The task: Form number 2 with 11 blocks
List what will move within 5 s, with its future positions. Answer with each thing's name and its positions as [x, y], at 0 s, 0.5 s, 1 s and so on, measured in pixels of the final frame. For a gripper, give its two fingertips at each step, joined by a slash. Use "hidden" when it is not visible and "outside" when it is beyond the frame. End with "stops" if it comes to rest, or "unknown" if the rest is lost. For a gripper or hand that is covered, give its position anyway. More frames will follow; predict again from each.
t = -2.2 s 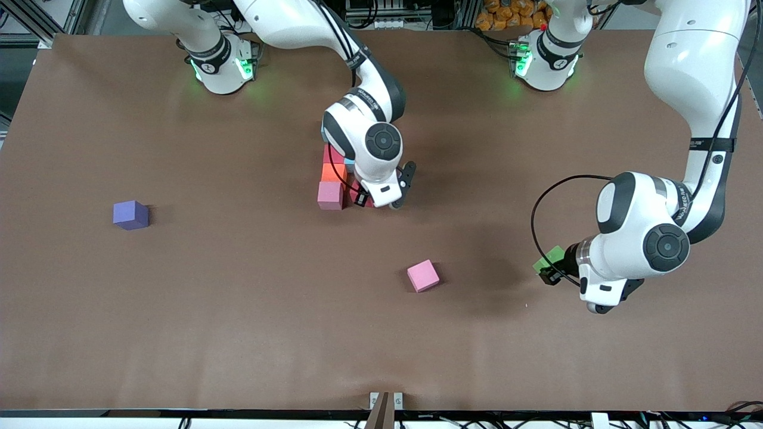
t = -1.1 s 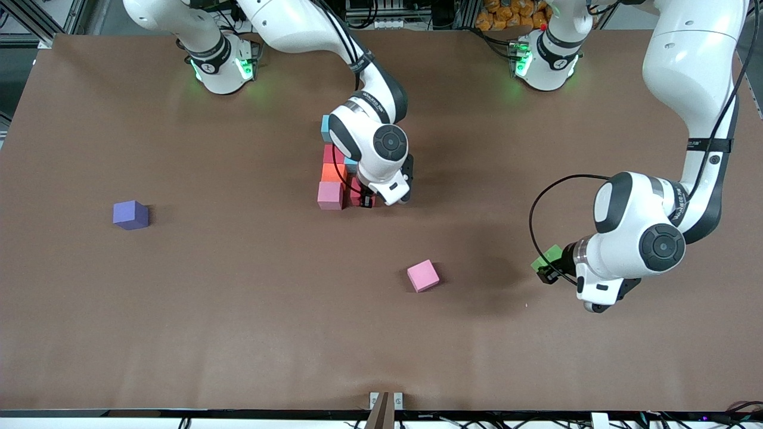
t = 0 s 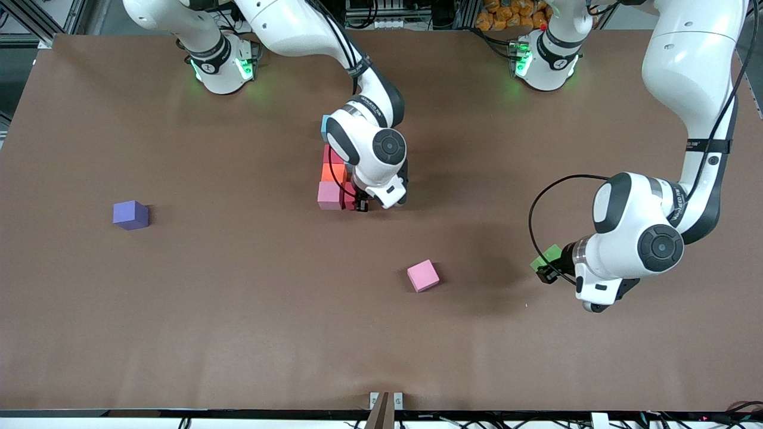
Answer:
green block: [548, 261] [548, 261] [547, 261] [547, 261] [547, 261] [547, 261] [547, 261] [547, 261] [543, 260] [519, 255] [466, 242]
robot's left gripper: [541, 271]/[558, 258] [541, 271]/[558, 258] [540, 271]/[557, 258] [540, 271]/[557, 258] [540, 270]/[557, 258] [539, 270]/[557, 257] [539, 270]/[557, 257] [539, 270]/[557, 257] [539, 270]/[556, 257] [517, 266]/[533, 252] [459, 253]/[472, 236]
robot's right gripper: [356, 203]/[357, 187] [351, 208]/[352, 191] [351, 209]/[352, 192] [351, 208]/[352, 191] [351, 206]/[352, 190] [351, 204]/[352, 188] [350, 206]/[352, 181] [351, 207]/[353, 177] [344, 201]/[347, 170] [281, 225]/[294, 191] [174, 247]/[204, 218]

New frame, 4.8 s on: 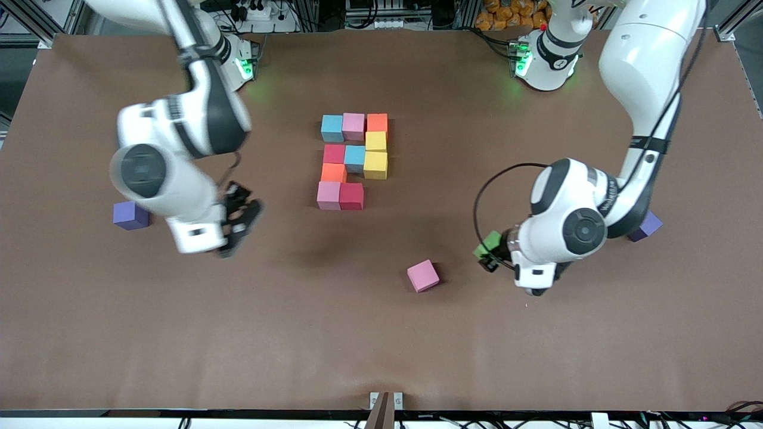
green block: [491, 248] [435, 233] [383, 214] [380, 210] [383, 203] [382, 199] [379, 198] stops
robot's left gripper: [484, 258]/[499, 243] [424, 244]/[433, 225] [377, 224]/[383, 205] [376, 223]/[377, 203] [380, 210]/[380, 191] [381, 209]/[382, 190] [377, 207]/[379, 189] stops
robot's right gripper: [223, 240]/[246, 207] [115, 251]/[151, 228] [79, 226]/[121, 218] [60, 204]/[106, 201] [47, 190]/[93, 190] [54, 181]/[100, 180] [54, 179]/[100, 179] [54, 179]/[100, 179] [53, 179]/[98, 179] [47, 176]/[95, 175] [42, 173]/[89, 174]

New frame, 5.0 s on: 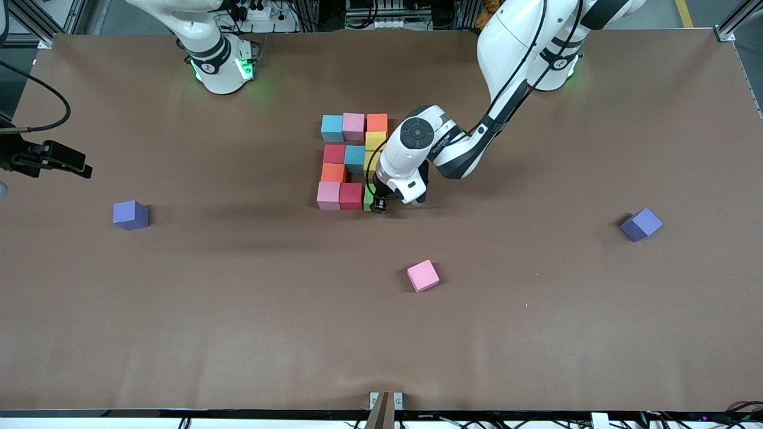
robot's left gripper: [373, 208]/[375, 190] [372, 208]/[375, 191] [372, 210]/[375, 192] [372, 214]/[376, 187] [371, 216]/[376, 189] [372, 212]/[383, 185] [393, 216]/[410, 191] [430, 219]/[457, 198] [477, 219]/[512, 203] [528, 206]/[569, 196] [571, 192]/[616, 186]
robot's right gripper: [42, 173]/[90, 174] [46, 166]/[93, 165] [25, 160]/[69, 159] [12, 158]/[54, 157] [11, 157]/[57, 156] [18, 158]/[65, 156] [20, 158]/[67, 156] [31, 159]/[78, 155] stops

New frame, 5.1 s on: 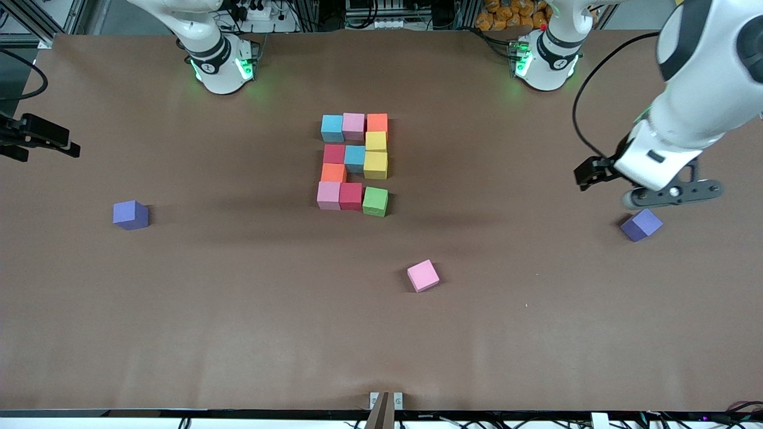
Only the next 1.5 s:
robot's left gripper: [583, 187]/[630, 181] [607, 182]/[656, 178] [629, 171]/[682, 174] [628, 151]/[682, 153]
robot's right gripper: [31, 157]/[79, 153] [31, 157]/[79, 153] [1, 145]/[57, 143] [1, 143]/[57, 141]

